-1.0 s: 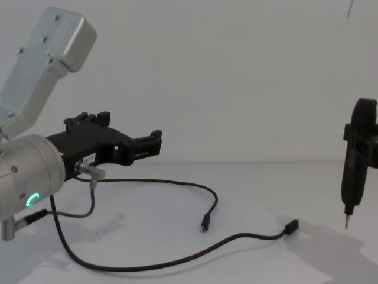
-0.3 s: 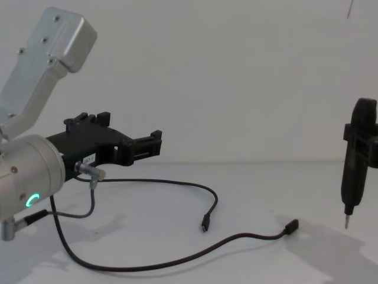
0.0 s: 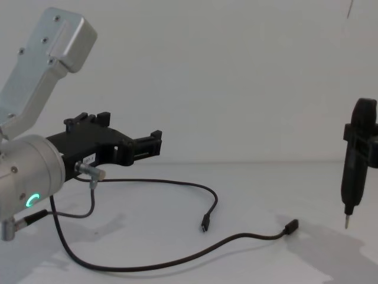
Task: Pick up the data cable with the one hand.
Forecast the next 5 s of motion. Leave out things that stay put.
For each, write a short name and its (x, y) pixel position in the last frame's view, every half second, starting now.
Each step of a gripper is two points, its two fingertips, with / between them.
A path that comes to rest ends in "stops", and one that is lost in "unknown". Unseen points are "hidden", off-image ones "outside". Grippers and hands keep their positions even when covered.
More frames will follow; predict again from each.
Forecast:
black test pen: (357, 160) (357, 160) (357, 160) (357, 160) (357, 160) (357, 160) (357, 160) (357, 160) (357, 160) (357, 158) (358, 139)
left gripper: (158, 138)/(105, 118) (158, 139)/(106, 119) (179, 151)/(129, 128) (217, 189)/(167, 163) (240, 218)/(191, 189) (253, 238)/(205, 208) (261, 245)/(214, 218) (263, 249)/(223, 227) (256, 246)/(233, 233) (246, 240)/(242, 237) (247, 231)/(243, 228)
right gripper: (348, 133)/(364, 130) (348, 133)/(364, 130) (348, 133)/(364, 130) (348, 133)/(364, 130) (348, 133)/(364, 130) (348, 133)/(364, 130) (348, 133)/(364, 130) (348, 133)/(364, 130) (348, 133)/(364, 130) (348, 131)/(364, 128) (350, 111)/(367, 110)

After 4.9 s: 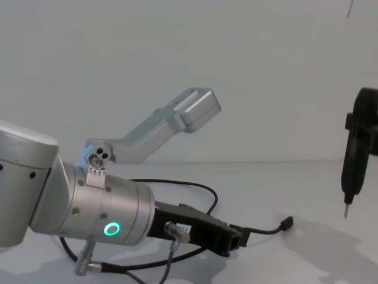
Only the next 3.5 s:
black data cable: (164, 224) (164, 212) (164, 206) (164, 202) stops
black test pen: (358, 149) (358, 98) (348, 86) (338, 81) (329, 84) (322, 87) (321, 90) (321, 91)
left gripper: (247, 237)/(243, 234) (249, 206)/(245, 203) (251, 192)/(246, 189) (252, 183)/(246, 178) stops
right gripper: (350, 122)/(366, 120) (352, 69)/(368, 70) (344, 58)/(359, 59) (333, 52)/(350, 55) (324, 56)/(340, 58) (317, 59)/(333, 61) (316, 62)/(332, 64) (315, 63)/(332, 65)

